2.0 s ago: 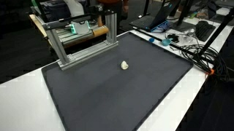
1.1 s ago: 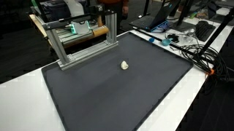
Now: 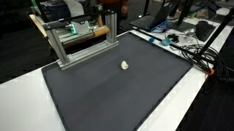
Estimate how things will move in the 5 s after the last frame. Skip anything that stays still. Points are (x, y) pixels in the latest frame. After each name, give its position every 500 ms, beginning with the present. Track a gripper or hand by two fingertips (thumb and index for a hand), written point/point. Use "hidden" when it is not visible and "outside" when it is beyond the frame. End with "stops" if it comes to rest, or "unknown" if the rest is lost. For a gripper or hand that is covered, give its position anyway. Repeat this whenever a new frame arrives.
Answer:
gripper: (89, 4)/(103, 5) (89, 4)/(103, 5) (91, 4)/(105, 4) (91, 7)/(105, 6) (91, 8)/(104, 5) (92, 6)/(105, 4) (94, 7)/(106, 5) (92, 8)/(105, 7) (94, 10)/(102, 10) (94, 10)/(103, 9) (95, 11)/(101, 10)

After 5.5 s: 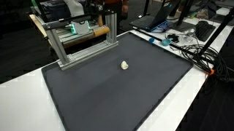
wooden roller with handle: (101, 28) (111, 26) (121, 26) (125, 31) (128, 37) (132, 44) (133, 42) (132, 45) (128, 54) (128, 56) (124, 55)
human hand: (123, 11)/(125, 13) (125, 11)/(127, 13) (128, 11)/(129, 13) (134, 11)/(135, 14) (139, 12)/(140, 14) outside outside outside outside outside outside
gripper: (95, 11)/(101, 10) outside (115, 3)/(122, 2) (116, 6)/(122, 5) (127, 20)/(133, 19) (134, 25)/(139, 24) (133, 26)/(137, 24) (133, 28)/(138, 27) (123, 35)/(130, 34) (126, 35)/(132, 35) (123, 37)/(130, 36)

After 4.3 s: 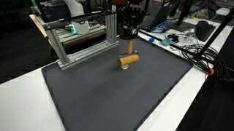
wooden roller with handle: (129, 56) (126, 55) (124, 56) (120, 59) (117, 60) (117, 60) (119, 58) (122, 56) (123, 58) (122, 62) (122, 60)
gripper: (127, 34)/(134, 34) (124, 36)/(130, 36) (123, 37)/(130, 36) (121, 38)/(128, 37) (95, 49)/(105, 49) (101, 49)/(110, 49) (117, 38)/(123, 37) (120, 39)/(126, 37) (120, 42)/(126, 40) (119, 47)/(125, 45) (118, 46)/(124, 44)

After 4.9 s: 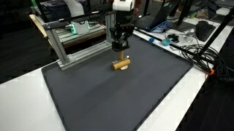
wooden roller with handle: (121, 61) (123, 57) (124, 52) (125, 49) (123, 54) (122, 59) (123, 60) (124, 61) (126, 64) (126, 59) (125, 58)
gripper: (118, 46)/(125, 45) (118, 45)/(124, 44) (116, 44)/(122, 42) (125, 31)/(130, 30) (120, 40)/(126, 38) (119, 44)/(125, 43) (119, 45)/(125, 43) (121, 46)/(127, 44) (124, 50)/(130, 48) (122, 41)/(129, 39) (121, 43)/(127, 41)

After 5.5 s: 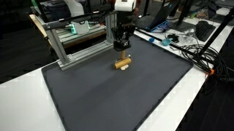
wooden roller with handle: (123, 60) (120, 59) (117, 58) (119, 53) (123, 56) (122, 57) (122, 58) (124, 61) (127, 64) (125, 61) (123, 60)
gripper: (120, 46)/(126, 44) (119, 45)/(124, 43) (116, 45)/(122, 44) (116, 38)/(122, 36) (120, 40)/(126, 38) (119, 41)/(125, 40) (119, 43)/(124, 41) (121, 46)/(127, 44) (123, 48)/(129, 46) (121, 42)/(127, 40) (119, 46)/(126, 44)

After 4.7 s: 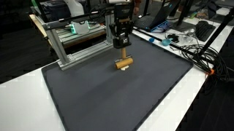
wooden roller with handle: (124, 60) (123, 60) (121, 59) (119, 59) (118, 58) (116, 56) (117, 51) (120, 45) (121, 48) (121, 51) (122, 51)
gripper: (120, 43)/(126, 42) (119, 45)/(125, 44) (119, 44)/(125, 43) (119, 44)/(125, 42) (117, 44)/(123, 42) (116, 44)/(122, 43) (116, 31)/(121, 30) (123, 25)/(125, 23) (128, 32)/(127, 29) (128, 37)/(126, 33) (129, 41)/(125, 37)

